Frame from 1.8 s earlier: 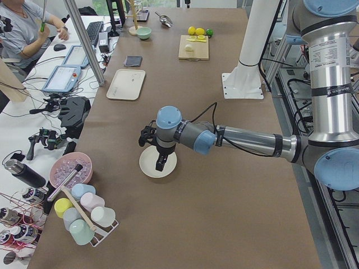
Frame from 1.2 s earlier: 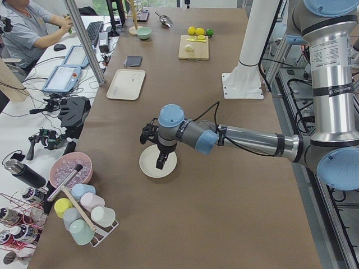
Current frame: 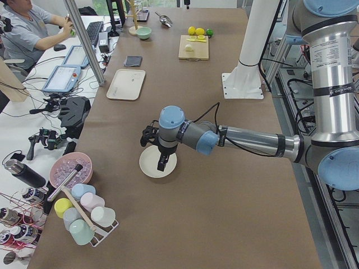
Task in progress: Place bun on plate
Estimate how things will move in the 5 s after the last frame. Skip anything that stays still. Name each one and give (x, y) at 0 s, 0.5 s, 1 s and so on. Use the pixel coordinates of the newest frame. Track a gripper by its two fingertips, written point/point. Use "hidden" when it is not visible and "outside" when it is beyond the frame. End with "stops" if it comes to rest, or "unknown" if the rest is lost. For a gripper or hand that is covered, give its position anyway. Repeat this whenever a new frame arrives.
cream round plate: (158, 161) (158, 161) (158, 161) (158, 161) (158, 161) (158, 161) (158, 161) (158, 161) (158, 161) (157, 147) (161, 117)
robot's left gripper: (162, 169)/(169, 152) (163, 169)/(169, 152) (163, 175)/(169, 159) (158, 176)/(163, 160) (154, 179)/(158, 163) (155, 180)/(158, 165) (156, 178)/(160, 163) (156, 183)/(160, 168) (157, 182)/(159, 173) (155, 160)/(155, 159) (164, 123)/(164, 122)
robot's right gripper: (188, 9)/(185, 5) (188, 9)/(185, 5) (188, 10)/(185, 6) (186, 13)/(183, 9) (185, 16)/(183, 12) (185, 17)/(183, 13) (186, 17)/(183, 13) (186, 17)/(183, 13) (186, 17)/(183, 13) (184, 17)/(182, 14) (181, 24)/(180, 21)

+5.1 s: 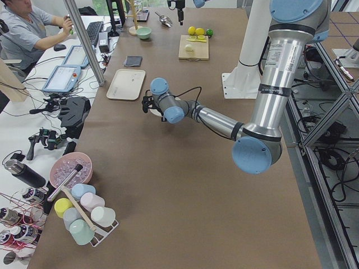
cream round plate: (164, 105) (171, 90) (177, 84) (179, 83) stops
pale bun: (189, 48) (189, 48) (189, 48) (189, 48) (189, 48) (188, 48) (188, 48) (186, 53) (182, 63) (178, 74) (176, 81)
robot's left gripper: (166, 119)/(166, 118) (173, 99)/(173, 99) (178, 93)/(178, 92) (180, 92)/(180, 92) (181, 91)/(181, 90) (181, 91)/(181, 89) (181, 94)/(180, 85) (177, 103)/(176, 92) (172, 128)/(173, 116) (169, 137)/(171, 124) (169, 137)/(171, 124)
robot's right gripper: (181, 25)/(179, 22) (182, 37)/(181, 33) (184, 43)/(183, 38) (185, 45)/(185, 40) (186, 48)/(186, 42) (188, 49)/(187, 44) (189, 49)/(189, 47) (183, 52)/(183, 52) (176, 66)/(176, 65) (174, 78)/(174, 77) (176, 83)/(176, 81)

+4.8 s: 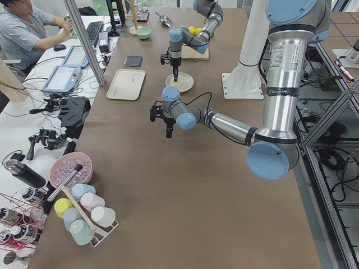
robot's left gripper: (169, 137)/(171, 124) (169, 136)/(171, 123) (169, 136)/(171, 123) (169, 137)/(171, 124) (167, 150)/(169, 135) (174, 175)/(178, 158) (181, 180)/(184, 162) (182, 174)/(184, 156) (174, 174)/(175, 156) (161, 172)/(162, 153) (151, 164)/(153, 145)
robot's right gripper: (175, 82)/(175, 81) (177, 84)/(177, 82) (177, 84)/(177, 77) (175, 68)/(175, 62) (174, 40)/(172, 35) (177, 15)/(173, 12) (180, 10)/(177, 7) (181, 9)/(177, 5) stops

